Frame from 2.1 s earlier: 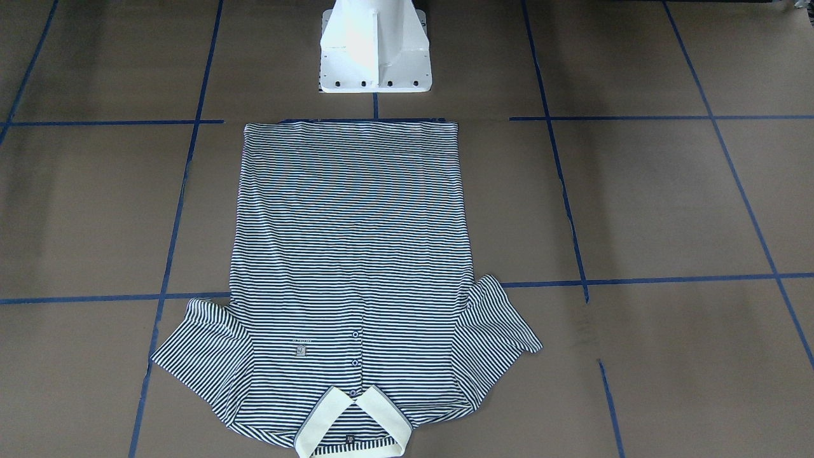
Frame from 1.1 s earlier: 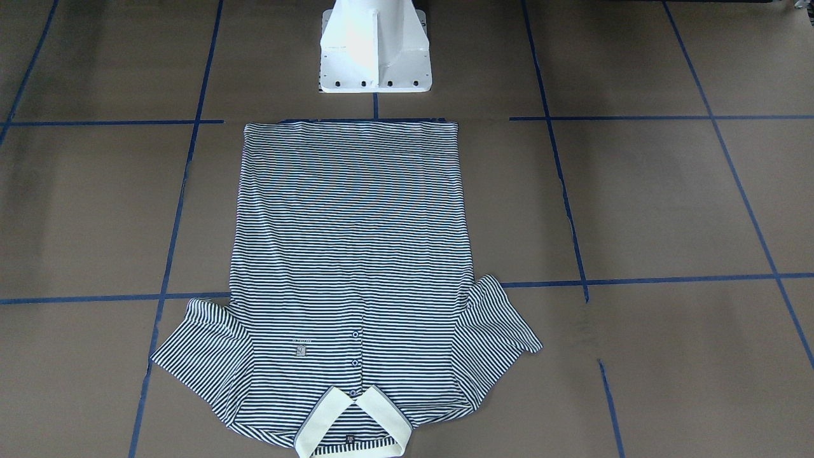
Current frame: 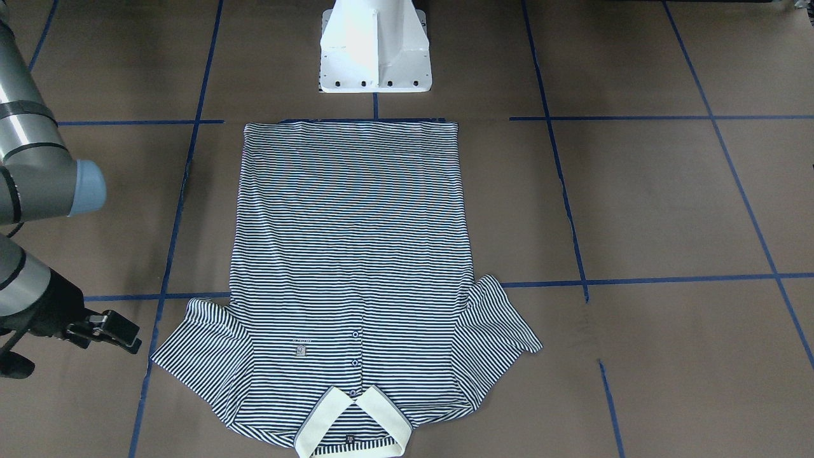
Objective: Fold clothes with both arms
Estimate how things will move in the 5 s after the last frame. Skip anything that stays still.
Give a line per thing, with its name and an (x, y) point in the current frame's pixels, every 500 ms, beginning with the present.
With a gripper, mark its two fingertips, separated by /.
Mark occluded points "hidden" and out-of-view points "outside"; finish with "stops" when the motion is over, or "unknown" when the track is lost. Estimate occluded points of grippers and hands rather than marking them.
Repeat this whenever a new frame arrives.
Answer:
robot's right gripper: (135, 347)/(89, 343) (163, 358)/(128, 349) (164, 359)/(133, 350) (174, 359)/(144, 352) (170, 359)/(144, 353) (163, 358)/(152, 355) (164, 359)/(164, 359) (209, 355)/(209, 355) (280, 351)/(280, 351) (298, 350)/(298, 350) (313, 350)/(298, 346)

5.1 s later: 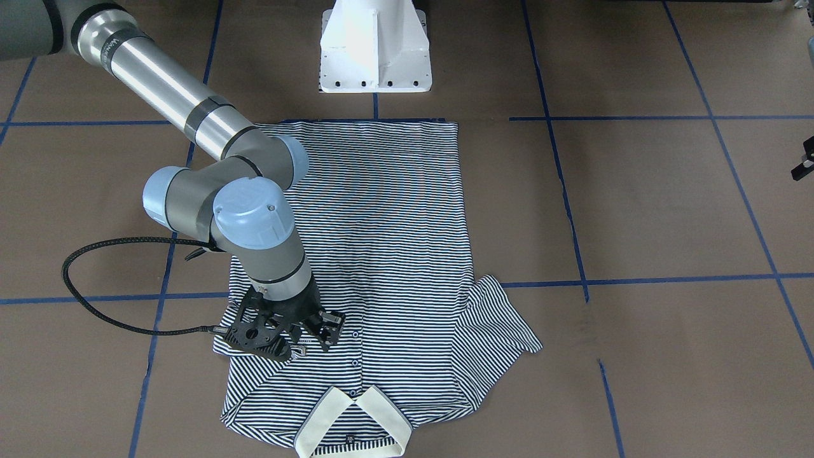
robot's left gripper: outside/(797, 179) (744, 238)/(698, 224) (667, 278)/(623, 277) (613, 346)/(575, 349) (557, 353)/(527, 355) (552, 351)/(526, 353) (550, 349)/(525, 352) (550, 350)/(526, 352) (543, 351)/(527, 353) (529, 350)/(529, 350) (507, 348)/(507, 348)
robot's right gripper: (324, 347)/(299, 340) (300, 315)/(253, 306) (216, 289)/(171, 283) (194, 276)/(152, 272) stops

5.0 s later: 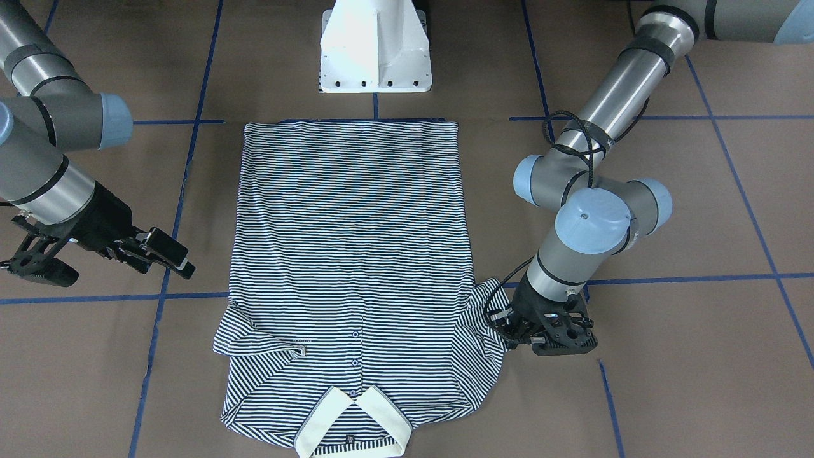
robot's left gripper: (509, 349)/(509, 349) (468, 339)/(467, 339) (441, 348)/(441, 348) (427, 351)/(427, 351) (419, 347)/(418, 347) (430, 326)/(406, 326) (450, 244)/(424, 239) (464, 229)/(434, 223) stops
robot's right gripper: (191, 274)/(151, 270) (192, 274)/(152, 269) (193, 274)/(153, 269) (194, 274)/(154, 269) (194, 274)/(154, 269) (216, 267)/(178, 260) (269, 207)/(236, 197) (287, 133)/(260, 120) (277, 131)/(253, 116) (268, 136)/(246, 121) (259, 137)/(243, 127)

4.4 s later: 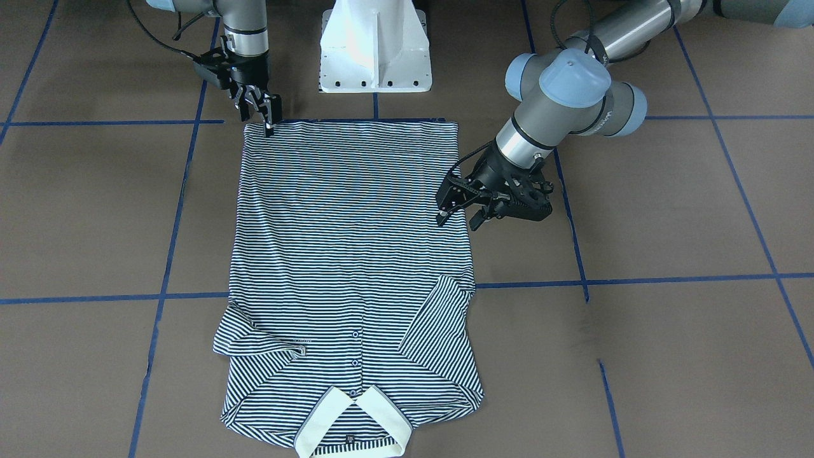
robot's left gripper: (468, 230)/(437, 225) (468, 230)/(437, 225) (465, 229)/(434, 224) (457, 222)/(426, 218) (434, 144)/(402, 144) (450, 113)/(424, 117) (456, 116)/(433, 121) (459, 120)/(438, 125) (462, 124)/(441, 129) stops
robot's right gripper: (269, 136)/(246, 121) (259, 137)/(243, 126) (252, 132)/(250, 131) (255, 128)/(254, 127) stops

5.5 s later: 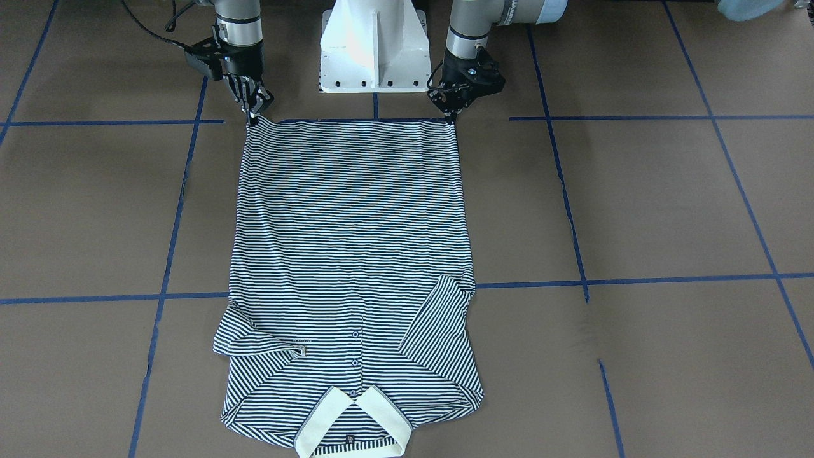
striped polo shirt: (350, 285) (351, 282) (353, 241) (353, 245) (353, 263) (352, 280) (352, 287) stops
robot's left gripper: (448, 126)/(448, 126) (443, 100)/(443, 100) (449, 62)/(448, 62) (447, 81)/(446, 81) (463, 176)/(462, 176) (479, 262)/(479, 262) (479, 296)/(478, 296) (472, 311)/(471, 311) (481, 313)/(477, 314) (488, 292)/(478, 295) (491, 283)/(479, 286)
robot's right gripper: (254, 125)/(253, 125) (263, 107)/(262, 106) (264, 67)/(263, 66) (257, 80)/(256, 80) (255, 158)/(254, 158) (213, 260)/(212, 259) (220, 314)/(220, 313) (223, 325)/(221, 324) (230, 329)/(213, 318) (228, 267)/(211, 254) (252, 231)/(238, 215)

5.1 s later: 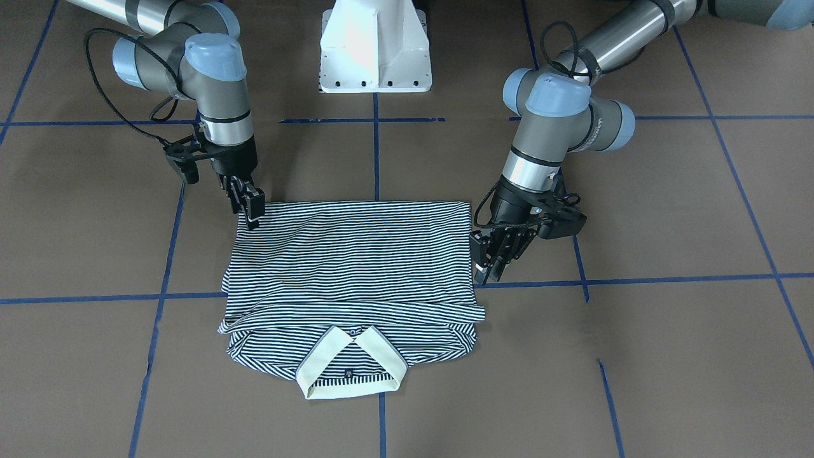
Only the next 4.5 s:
striped polo shirt: (352, 291) (352, 291) (352, 291) (352, 290) (336, 251) (320, 207) (319, 199) (318, 191) stops
robot's left gripper: (491, 283)/(478, 286) (489, 282)/(477, 285) (488, 282)/(475, 285) (486, 281)/(474, 284) (461, 265)/(449, 267) (441, 238)/(423, 238) (450, 202)/(423, 203) (458, 175)/(432, 181) (459, 168)/(437, 175) (455, 167)/(436, 173)
robot's right gripper: (254, 229)/(239, 213) (250, 224)/(236, 209) (250, 220)/(239, 208) (247, 212)/(247, 212) (263, 137)/(263, 137) (275, 62)/(273, 62) (287, 67)/(264, 53) (278, 106)/(249, 89) (274, 123)/(243, 104) (274, 126)/(243, 108)

